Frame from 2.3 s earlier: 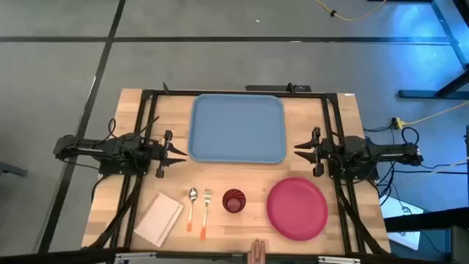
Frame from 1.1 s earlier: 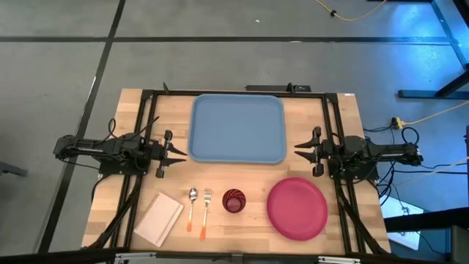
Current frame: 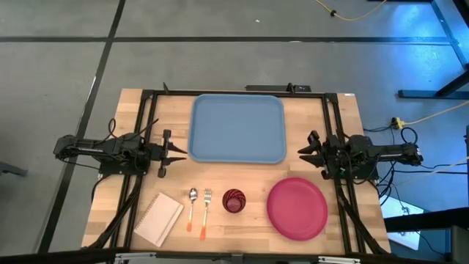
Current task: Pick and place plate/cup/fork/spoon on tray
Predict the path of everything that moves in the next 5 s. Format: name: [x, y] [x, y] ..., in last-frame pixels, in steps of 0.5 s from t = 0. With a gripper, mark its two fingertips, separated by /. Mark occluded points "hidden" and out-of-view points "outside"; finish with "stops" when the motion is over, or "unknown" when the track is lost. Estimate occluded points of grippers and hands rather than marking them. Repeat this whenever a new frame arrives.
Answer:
pink plate: [297, 208] [297, 208] [297, 208] [297, 208] [297, 208] [297, 208] [297, 208] [297, 208] [292, 196] [285, 176] [277, 156]
robot's left gripper: [188, 154]/[187, 158] [185, 158]/[184, 162] [184, 143]/[184, 147] stops
robot's right gripper: [300, 157]/[298, 152] [300, 157]/[298, 152] [303, 165]/[300, 161] [309, 154]/[306, 149] [306, 173]/[308, 169] [301, 177]/[300, 172] [296, 177]/[295, 172] [288, 181]/[287, 177] [284, 186]/[283, 181] [288, 181]/[288, 181] [284, 139]/[284, 139]

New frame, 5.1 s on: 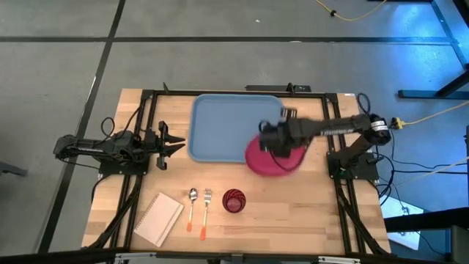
pink plate: [276, 152] [260, 143] [245, 135] [236, 131] stops
robot's left gripper: [185, 140]/[185, 144] [185, 140]/[185, 144] [185, 140]/[185, 144] [185, 140]/[185, 144] [185, 140]/[185, 144] [185, 140]/[185, 144] [185, 141]/[185, 145] [185, 141]/[185, 145] [184, 138]/[184, 142] [183, 133]/[183, 137] [183, 131]/[184, 135]
robot's right gripper: [282, 127]/[282, 127] [258, 96]/[258, 96] [249, 109]/[250, 109] [250, 108]/[250, 107] [252, 105]/[253, 104] [277, 115]/[278, 114] [296, 142]/[297, 141] [316, 156]/[318, 155] [313, 160]/[314, 159] [303, 153]/[305, 151] [303, 153]/[304, 151]

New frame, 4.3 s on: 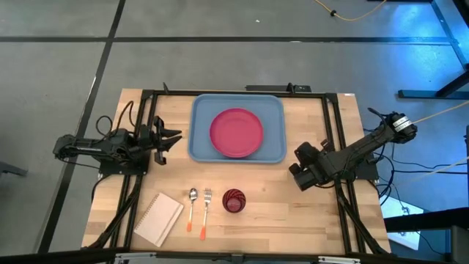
robot's left gripper: [182, 132]/[182, 136] [183, 132]/[184, 136] [186, 133]/[187, 138] [222, 147]/[221, 151] [233, 165]/[233, 169] [237, 180]/[236, 184] [235, 189]/[234, 193] [234, 189]/[233, 194] [234, 184]/[234, 189] [232, 182]/[232, 187] [229, 184]/[230, 188]

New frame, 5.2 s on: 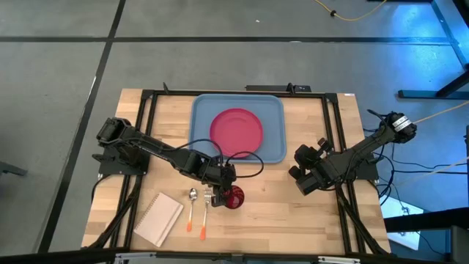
dark red translucent cup: [233, 197] [231, 196] [229, 198] [229, 198] [228, 188] [225, 161] [223, 135] [214, 118] [204, 103] [207, 107] [206, 106]
robot's left gripper: [229, 184]/[229, 188] [228, 186]/[229, 190] [230, 187]/[231, 191] [231, 186]/[231, 190] [232, 186]/[233, 187] [234, 166]/[235, 166] [223, 123]/[223, 124] [212, 103]/[212, 103] [202, 96]/[202, 96] stops

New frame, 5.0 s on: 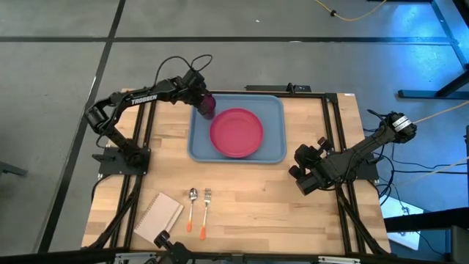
robot's left gripper: [201, 99]/[202, 100] [201, 99]/[202, 100] [201, 99]/[202, 100] [200, 94]/[203, 97] [203, 93]/[206, 96] [210, 135]/[211, 139] [207, 162]/[206, 166] [206, 163]/[206, 168] [207, 160]/[207, 165] [207, 157]/[207, 162] [211, 150]/[212, 155]

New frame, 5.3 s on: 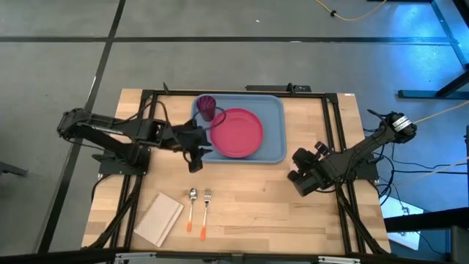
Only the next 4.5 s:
orange-handled spoon: [191, 209] [191, 209] [191, 209] [191, 209] [191, 209] [191, 209] [191, 209] [196, 207] [204, 202] [204, 202]
robot's left gripper: [212, 145]/[213, 150] [208, 151]/[209, 156] [203, 186]/[204, 190] [193, 208]/[197, 210] [183, 203]/[187, 205] [184, 203]/[185, 204] [187, 203]/[187, 203] [199, 201]/[199, 201] [216, 192]/[216, 192] [206, 210]/[206, 210]

